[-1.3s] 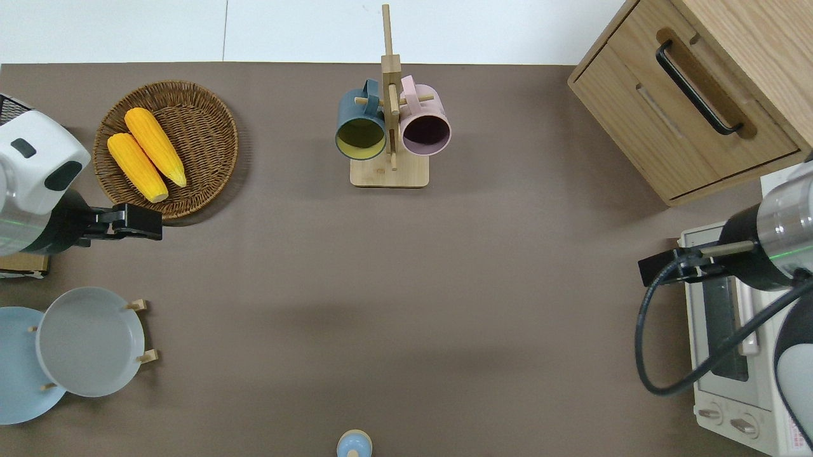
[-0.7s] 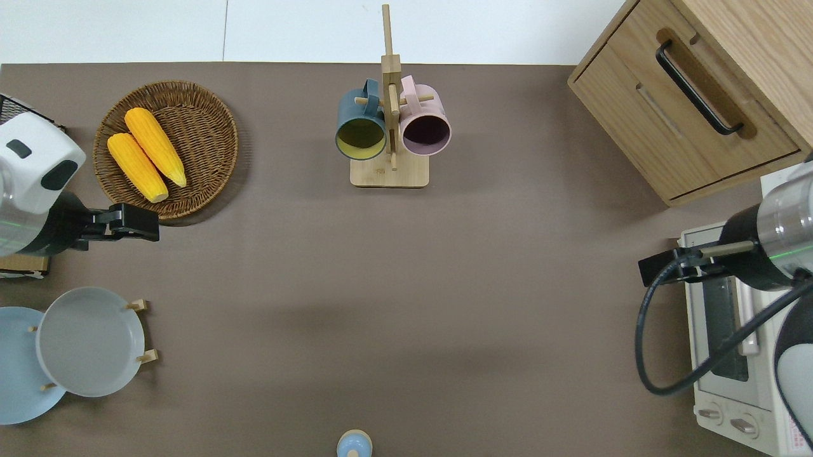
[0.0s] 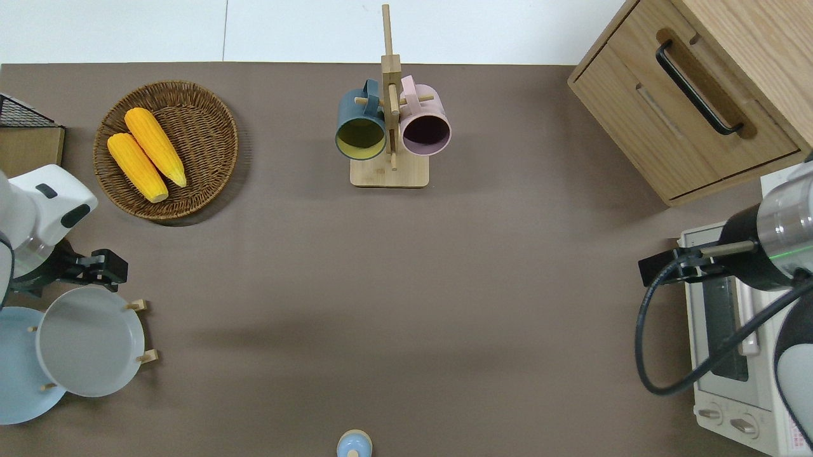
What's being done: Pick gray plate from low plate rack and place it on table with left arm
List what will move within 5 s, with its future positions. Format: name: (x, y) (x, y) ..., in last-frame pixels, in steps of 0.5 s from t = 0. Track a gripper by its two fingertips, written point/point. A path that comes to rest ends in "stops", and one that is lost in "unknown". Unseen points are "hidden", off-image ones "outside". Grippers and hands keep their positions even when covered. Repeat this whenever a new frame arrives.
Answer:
gray plate: (90, 341) (90, 341) (92, 341) (94, 341) (89, 338) (81, 335) (94, 327) (139, 316) (184, 318) (228, 320) (249, 321)
robot's left gripper: (113, 286)/(42, 292) (97, 319)/(29, 327) (93, 329)/(26, 333) (77, 335)/(46, 336) (69, 335)/(52, 336) (46, 328)/(37, 329) (46, 324)/(36, 324) (111, 307)/(102, 308) (160, 303)/(153, 304) (193, 319)/(186, 320) (229, 327)/(218, 329)

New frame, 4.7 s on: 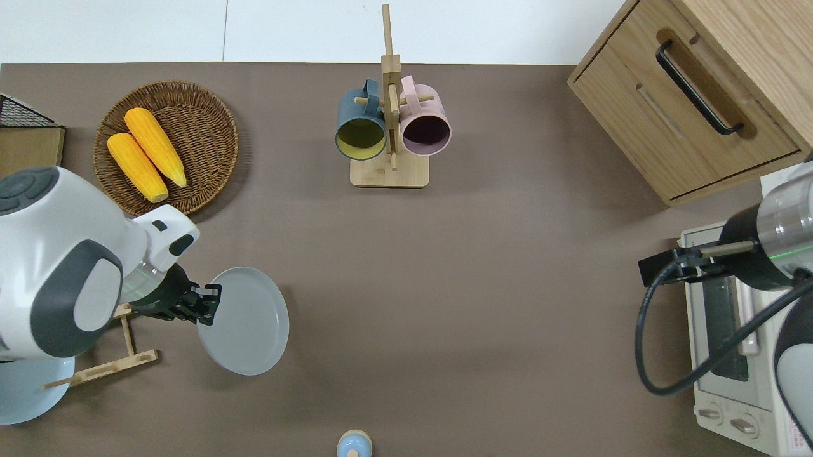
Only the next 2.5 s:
gray plate: (243, 321) (253, 321) (263, 320) (269, 320) stops
robot's left gripper: (209, 321)/(202, 322) (234, 327)/(211, 330) (235, 314)/(184, 323) (201, 278)/(145, 289) (167, 239)/(105, 250) (147, 217)/(82, 225)

